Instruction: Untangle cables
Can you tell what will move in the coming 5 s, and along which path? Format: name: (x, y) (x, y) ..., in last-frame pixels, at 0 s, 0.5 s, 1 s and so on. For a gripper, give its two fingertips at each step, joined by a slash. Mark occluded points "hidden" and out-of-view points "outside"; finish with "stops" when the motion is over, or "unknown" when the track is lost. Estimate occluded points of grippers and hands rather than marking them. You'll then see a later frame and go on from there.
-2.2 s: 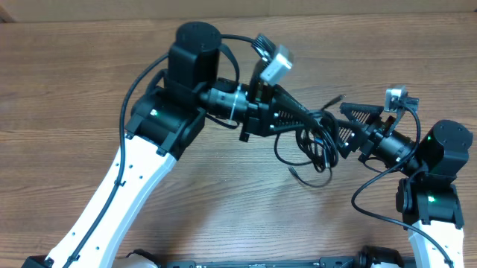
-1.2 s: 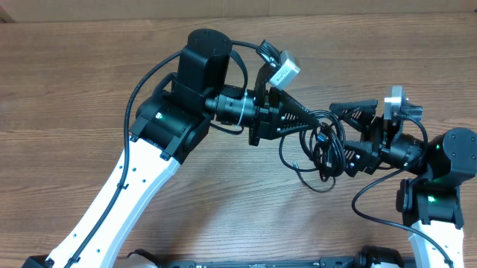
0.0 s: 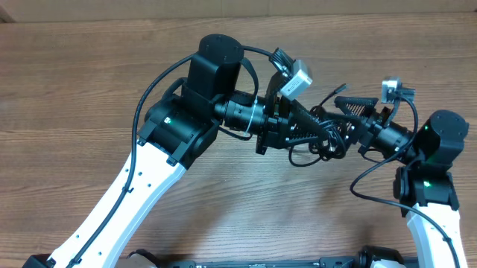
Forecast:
tangled black cable bundle: (326, 134) (328, 146) (321, 147) (317, 146) (326, 151) (332, 156) (333, 155) (326, 144) (307, 131) (302, 124) (314, 126)
robot's left gripper: (328, 135)/(328, 136) (329, 136)/(329, 137) (315, 133)/(315, 133) (310, 132)/(310, 132) (321, 140)/(321, 140) (337, 149)/(337, 149) (338, 142)/(338, 142) (317, 131)/(317, 131) (303, 118)/(303, 118) (301, 107)/(301, 107) (323, 112)/(323, 112)
robot's right gripper: (321, 114)/(336, 99) (321, 114)/(336, 102) (319, 121)/(332, 108) (318, 128)/(330, 110) (318, 133)/(327, 112) (318, 137)/(326, 114) (317, 144)/(322, 120) (323, 127)/(334, 112) (333, 121)/(344, 110) (330, 133)/(336, 118) (330, 133)/(336, 118)

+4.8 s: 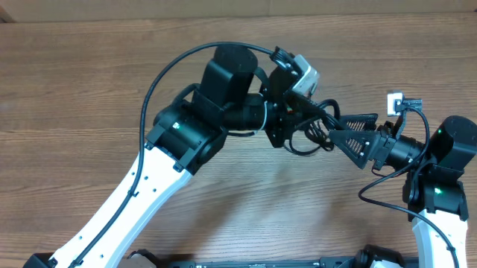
tangled black cable bundle: (313, 127) (315, 125) (329, 125) (332, 125) (330, 125) (329, 124) (329, 125) (326, 125) (313, 119) (309, 119) (307, 118)
robot's left gripper: (322, 112)/(322, 112) (325, 111)/(325, 111) (344, 129)/(344, 129) (343, 121)/(344, 122) (335, 112)/(335, 112) (339, 120)/(339, 120) (343, 121)/(343, 121) (334, 112)/(334, 113) (318, 104)/(318, 104) (315, 106)/(315, 106) (311, 97)/(311, 97)
robot's right gripper: (330, 134)/(336, 119) (331, 129)/(338, 116) (333, 120)/(345, 110) (332, 123)/(343, 116) (330, 132)/(338, 115) (332, 124)/(344, 109) (334, 116)/(350, 110) (332, 122)/(345, 113) (333, 131)/(345, 117) (336, 131)/(351, 132) (340, 141)/(370, 130)

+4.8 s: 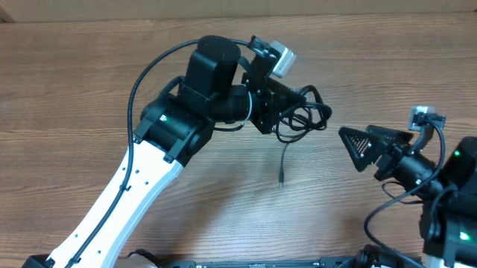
tangled black cable bundle: (303, 117) (313, 120) (322, 122) (330, 125) (337, 125) (340, 124) (340, 127) (325, 139) (306, 152) (299, 150) (298, 148)
robot's left gripper: (305, 101)/(305, 101) (315, 100)/(316, 100) (319, 105)/(319, 105) (332, 104)/(332, 104) (333, 109)/(336, 115) (298, 108)/(320, 137) (296, 92)/(318, 128) (291, 96)/(306, 138) (297, 115)/(307, 161) (268, 117)/(291, 153) (283, 131)/(306, 168)
robot's right gripper: (342, 131)/(366, 128) (334, 152)/(362, 131) (337, 148)/(359, 130) (341, 144)/(353, 133) (347, 138)/(348, 138) (351, 138)/(351, 138) (355, 145)/(355, 145) (347, 151)/(347, 151) (311, 160)/(311, 160) (310, 158)/(310, 158) (309, 153)/(309, 153)

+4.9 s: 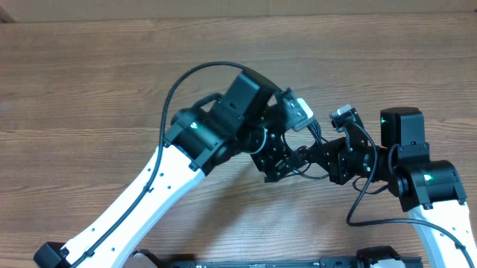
tangled black cable bundle: (298, 147) (296, 149) (294, 151) (290, 152) (286, 152) (288, 153) (286, 154) (281, 154) (300, 153) (295, 148) (289, 143)
robot's left gripper: (281, 129)/(304, 165) (271, 126)/(297, 160) (270, 124)/(298, 157) (274, 129)/(292, 149) (275, 130)/(286, 143) (280, 131)/(281, 131) (282, 132)/(283, 133) (272, 136)/(272, 136) (296, 139)/(296, 139) (292, 133)/(293, 134) (292, 128)/(292, 128)
robot's right gripper: (310, 152)/(310, 152) (307, 154)/(307, 154) (299, 155)/(299, 155) (298, 157)/(298, 157) (297, 158)/(297, 158) (295, 160)/(295, 160) (291, 164)/(312, 146) (295, 154)/(313, 142) (301, 144)/(330, 138) (311, 136)/(344, 140) (308, 133)/(340, 137)

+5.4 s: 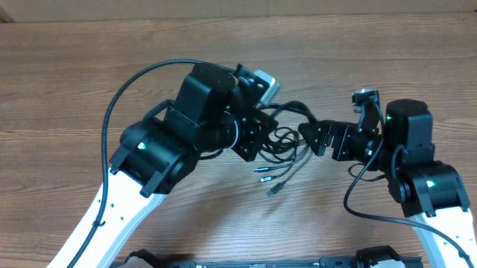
tangled black cable bundle: (284, 138) (290, 116) (296, 94) (304, 86) (313, 88) (323, 89) (320, 90) (315, 90) (317, 93) (321, 95) (315, 97)
robot's left gripper: (273, 123)/(273, 123) (259, 92)/(259, 92) (273, 74)/(273, 74) (294, 72)/(295, 72) (310, 81)/(311, 81) (310, 85)/(311, 85) (303, 84)/(303, 85) (301, 82)/(302, 82) (310, 87)/(310, 87) (315, 92)/(316, 92) (292, 88)/(292, 88)
robot's right gripper: (303, 126)/(333, 127) (309, 112)/(329, 120) (308, 103)/(312, 117) (309, 104)/(310, 118) (311, 103)/(312, 113) (313, 104)/(313, 109) (312, 101)/(314, 112) (312, 102)/(313, 111) (312, 103)/(313, 110) (313, 107)/(313, 107) (311, 104)/(311, 104)

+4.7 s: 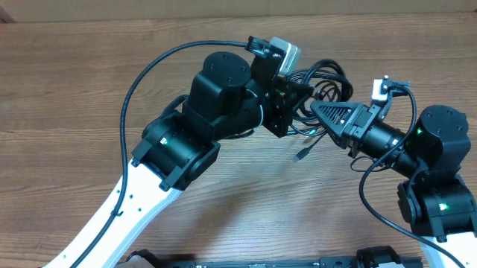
tangled black cable bundle: (321, 96) (311, 97) (294, 100) (281, 102) (278, 89) (278, 77) (275, 86) (275, 106) (275, 117) (273, 109) (275, 109)
robot's left gripper: (310, 90)/(310, 90) (288, 85)/(288, 85) (268, 76)/(269, 76) (250, 63)/(250, 63) (253, 40)/(253, 40) (267, 36)/(268, 36) (277, 49)/(277, 49) (283, 75)/(284, 75) (280, 83)/(280, 83) (276, 74)/(276, 74) (279, 75)/(279, 75)
robot's right gripper: (313, 107)/(313, 107) (308, 106)/(308, 106) (301, 125)/(301, 125) (299, 135)/(299, 135) (299, 155)/(296, 145) (292, 143)/(287, 131) (286, 117)/(297, 122) (287, 110)/(301, 108) (291, 113)/(298, 112) (292, 115)/(295, 114) (292, 117)/(292, 117)

